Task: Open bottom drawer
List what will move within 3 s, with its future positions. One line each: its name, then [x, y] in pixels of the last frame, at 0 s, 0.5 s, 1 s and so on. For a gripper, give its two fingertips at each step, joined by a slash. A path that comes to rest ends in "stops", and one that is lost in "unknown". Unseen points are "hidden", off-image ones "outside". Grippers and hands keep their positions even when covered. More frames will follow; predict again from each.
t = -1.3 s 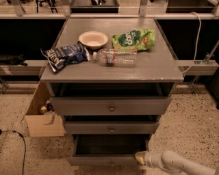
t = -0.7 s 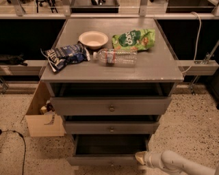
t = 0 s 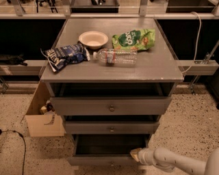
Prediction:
gray wooden drawer with knob: [111, 150] [111, 150] [111, 150] [111, 150] [111, 154] stops
robot gripper: [131, 151]/[130, 153] [130, 148]/[129, 150] [130, 146]/[128, 148] [129, 147]/[128, 149] [129, 152]/[128, 154] stops

